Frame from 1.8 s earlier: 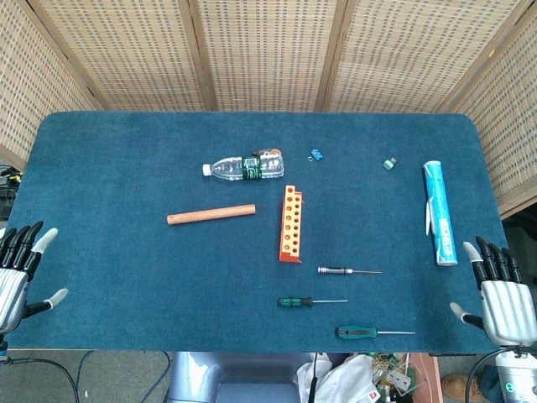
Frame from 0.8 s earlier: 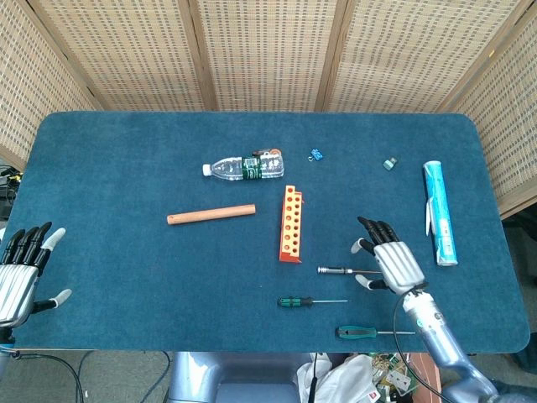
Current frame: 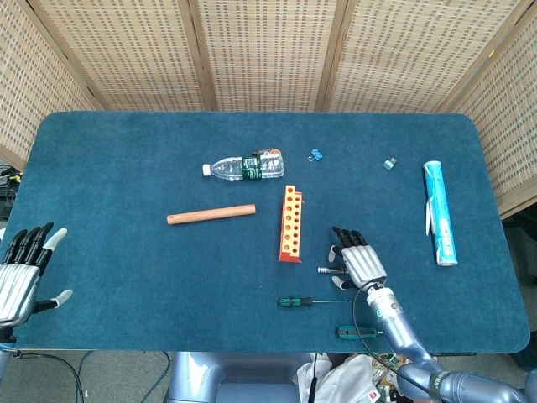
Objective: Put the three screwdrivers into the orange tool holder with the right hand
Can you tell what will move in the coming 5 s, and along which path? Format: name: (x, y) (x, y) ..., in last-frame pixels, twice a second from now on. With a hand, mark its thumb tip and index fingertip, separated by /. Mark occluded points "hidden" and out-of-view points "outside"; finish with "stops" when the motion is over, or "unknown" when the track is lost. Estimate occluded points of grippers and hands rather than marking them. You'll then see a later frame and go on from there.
silver and black screwdriver: (348, 270) (348, 270) (348, 270) (347, 272) (342, 267) (338, 251) (330, 225) (321, 194) (305, 161) (295, 165) (287, 169)
left robot hand: (71, 291)/(65, 230) (71, 290)/(65, 228) (71, 290)/(65, 228) (72, 290)/(65, 229) (74, 291)/(68, 230) (79, 291)/(75, 230) (81, 285)/(78, 225) (82, 280)/(77, 220) stops
right robot hand: (333, 278)/(331, 261) (329, 276)/(326, 262) (328, 276)/(326, 264) (327, 275)/(326, 266) (324, 269)/(324, 261) (323, 252)/(323, 244) (321, 228)/(321, 217) (315, 194)/(317, 183) (300, 161)/(304, 149) (291, 163)/(294, 152) (284, 166)/(286, 156)

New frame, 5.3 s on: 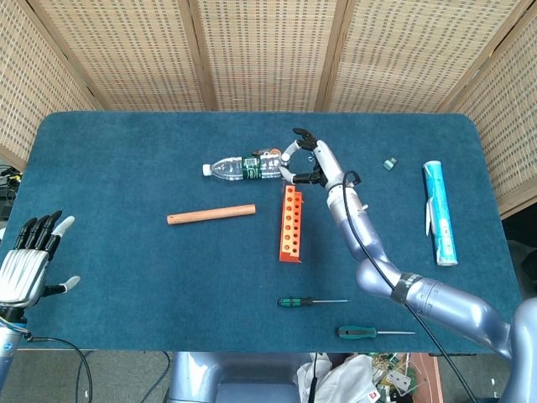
silver and black screwdriver: (284, 171) (289, 170) (290, 172) (290, 177) (290, 181) (290, 185) stops
right robot hand: (281, 168)/(284, 158) (286, 165)/(289, 154) (287, 165)/(290, 155) (287, 170)/(291, 160) (286, 175)/(290, 165) (287, 180)/(291, 170) (288, 182)/(291, 172) (288, 184)/(292, 173) (288, 186)/(293, 173) (286, 193)/(291, 160) (303, 212)/(312, 158)

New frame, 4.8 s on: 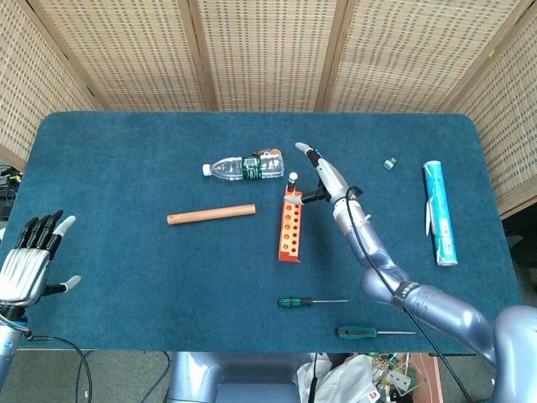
left robot hand: (80, 277)/(75, 217) (81, 281)/(76, 221) (81, 290)/(77, 229) stops
right robot hand: (284, 197)/(296, 144) (331, 235)/(335, 177) (345, 277)/(342, 243) (334, 301)/(328, 280) (311, 310)/(304, 292) (306, 310)/(300, 293) (309, 308)/(300, 291) (301, 307)/(289, 291) (296, 308)/(286, 290) (300, 311)/(291, 293) (297, 309)/(291, 294)

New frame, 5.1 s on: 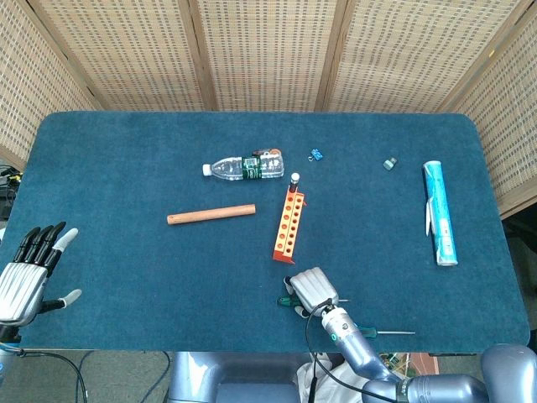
small green and black screwdriver: (310, 301) (307, 296) (303, 296) (308, 282) (320, 257) (321, 226) (301, 205) (279, 191) (283, 190) (288, 190) (288, 191)
right robot hand: (296, 308)/(291, 294) (294, 306)/(290, 296) (291, 306)/(287, 296) (295, 288)/(295, 275) (308, 261)/(310, 245) (311, 230)/(316, 213) (293, 209)/(299, 192) (270, 195)/(279, 178) (276, 192)/(284, 175) (281, 193)/(289, 175) (281, 194)/(289, 177)

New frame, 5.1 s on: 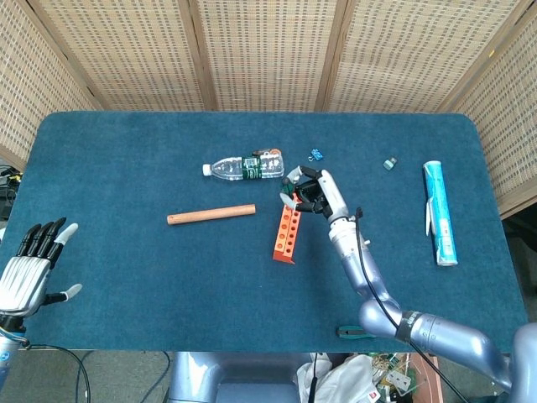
small green and black screwdriver: (289, 191) (286, 193) (284, 193) (286, 198) (290, 199) (294, 201) (294, 204) (293, 208) (291, 213) (290, 215) (289, 218)
right robot hand: (281, 194)/(289, 177) (279, 194)/(287, 177) (277, 195)/(285, 178) (278, 200)/(285, 184) (284, 201)/(290, 186) (288, 203)/(294, 188) (289, 207)/(294, 192) (287, 211)/(292, 196) (286, 215)/(290, 200) (285, 217)/(288, 203) (283, 220)/(289, 208)

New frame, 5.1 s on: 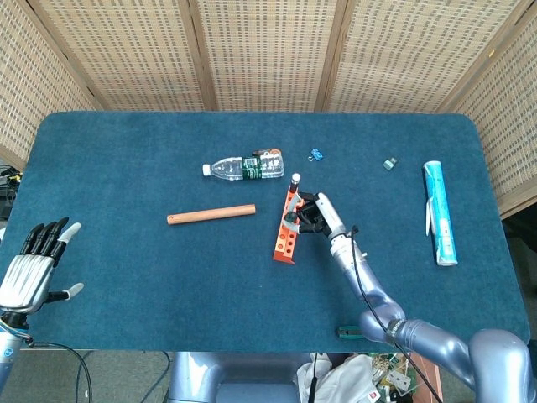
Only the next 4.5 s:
left robot hand: (82, 284)/(80, 224) (82, 284)/(80, 224) (82, 284)/(79, 223) (81, 286)/(79, 225) (81, 290)/(78, 228) (80, 293)/(77, 231) stops
right robot hand: (283, 221)/(289, 209) (280, 218)/(287, 206) (278, 215)/(284, 201) (294, 217)/(299, 196) (324, 222)/(324, 190) (377, 284)/(364, 228) (386, 323)/(371, 277) (374, 337)/(360, 302) (362, 346)/(349, 318) (357, 342)/(348, 319)

